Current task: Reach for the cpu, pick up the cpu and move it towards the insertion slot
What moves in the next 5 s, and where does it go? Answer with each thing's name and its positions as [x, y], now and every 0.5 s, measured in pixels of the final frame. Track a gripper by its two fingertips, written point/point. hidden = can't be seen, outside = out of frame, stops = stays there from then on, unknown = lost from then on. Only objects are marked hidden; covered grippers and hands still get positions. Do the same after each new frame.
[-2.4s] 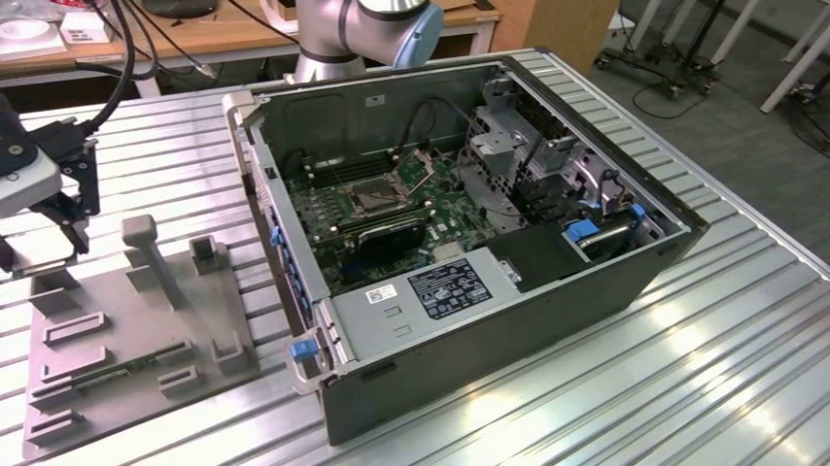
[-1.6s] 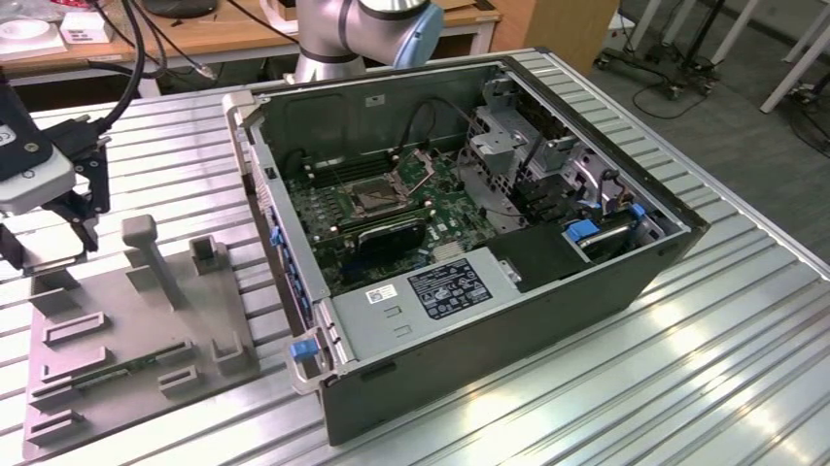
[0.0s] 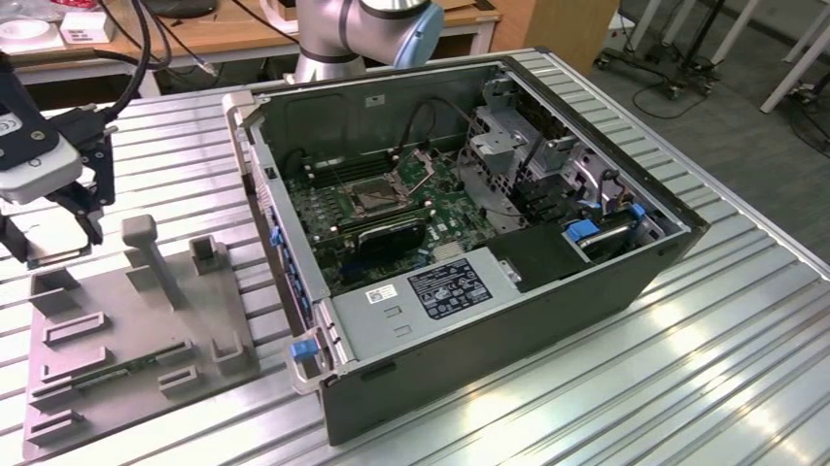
square silver CPU: [56, 243] [63, 242] [69, 240] [76, 238] [83, 236] [88, 233] [90, 231] [92, 229] stops
gripper: [97, 237]/[37, 252] [104, 236]/[44, 250] [111, 234]/[52, 248] [118, 232]/[60, 247] [123, 231]/[65, 245] [128, 230]/[70, 244] [129, 227]/[72, 241] stops

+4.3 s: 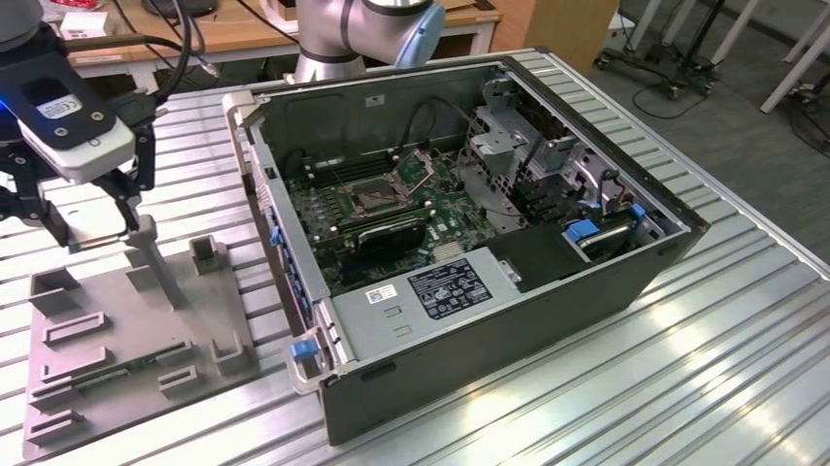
square silver CPU: [96, 227] [96, 227] [98, 226] [104, 224] [105, 222] [106, 221] [107, 219] [109, 217] [113, 217] stops
gripper: [133, 223]/[75, 237] [133, 223]/[76, 237] [135, 223]/[77, 237] [140, 222]/[83, 235] [143, 221]/[86, 235] [143, 220]/[86, 233] [143, 218]/[86, 231] [146, 217]/[89, 230] [150, 216]/[94, 229] stops

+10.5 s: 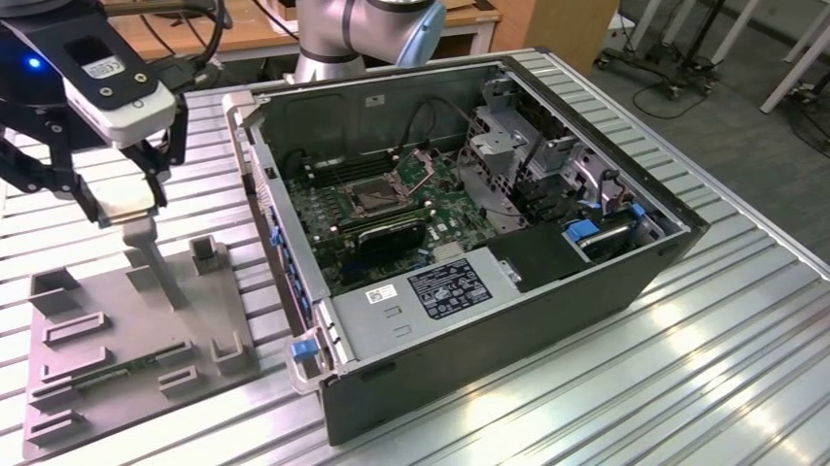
square silver CPU: [126, 201] [131, 197] [136, 194] [143, 190] [150, 186] [157, 182] [166, 180] [177, 177] [185, 176] [189, 176] [194, 174]
gripper: [161, 200]/[104, 213] [169, 198]/[113, 211] [166, 191]/[109, 203] [170, 187]/[113, 199] [179, 184]/[123, 196] [190, 182]/[135, 193] [201, 179]/[147, 191] [211, 177]/[158, 188] [215, 176]/[163, 187] [220, 175]/[168, 186] [224, 174]/[173, 185]

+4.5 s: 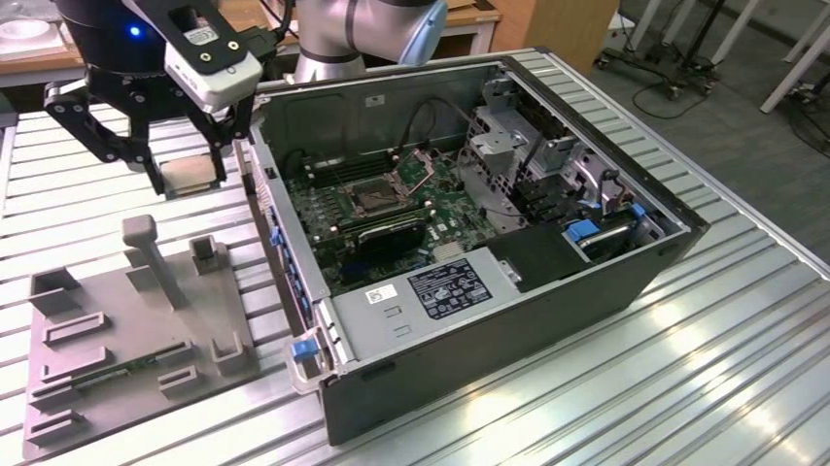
square silver CPU: [189, 176] [194, 174] [197, 173] [198, 173] [199, 173] [204, 173] [210, 171] [217, 170] [223, 169] [228, 168] [230, 168]
gripper: [220, 175]/[168, 186] [224, 174]/[173, 185] [228, 173]/[177, 184] [229, 173]/[177, 184] [229, 173]/[177, 184] [231, 173]/[180, 184] [240, 170]/[190, 181] [249, 169]/[199, 180] [254, 168]/[205, 179] stops

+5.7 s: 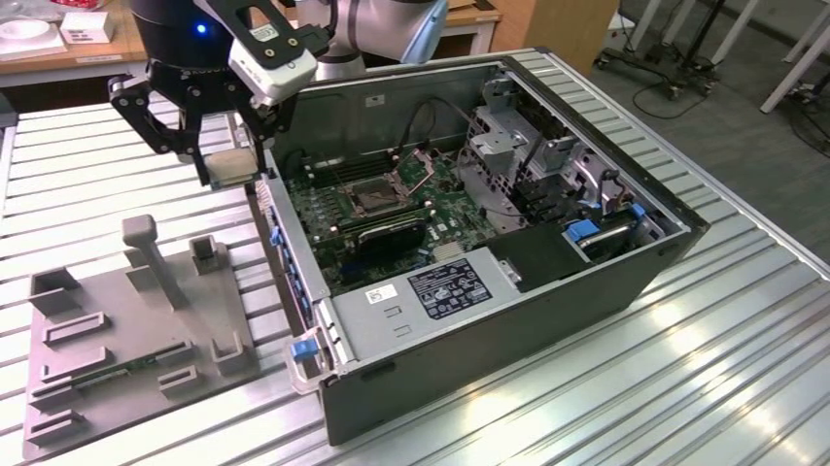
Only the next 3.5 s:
square silver CPU: [232, 167] [233, 167] [235, 167] [238, 166] [242, 166] [246, 164] stops
gripper: [259, 168]/[211, 178] [259, 168]/[211, 178] [262, 168]/[214, 178] [265, 167]/[217, 177] [268, 167]/[220, 177] [273, 166]/[225, 176] stops

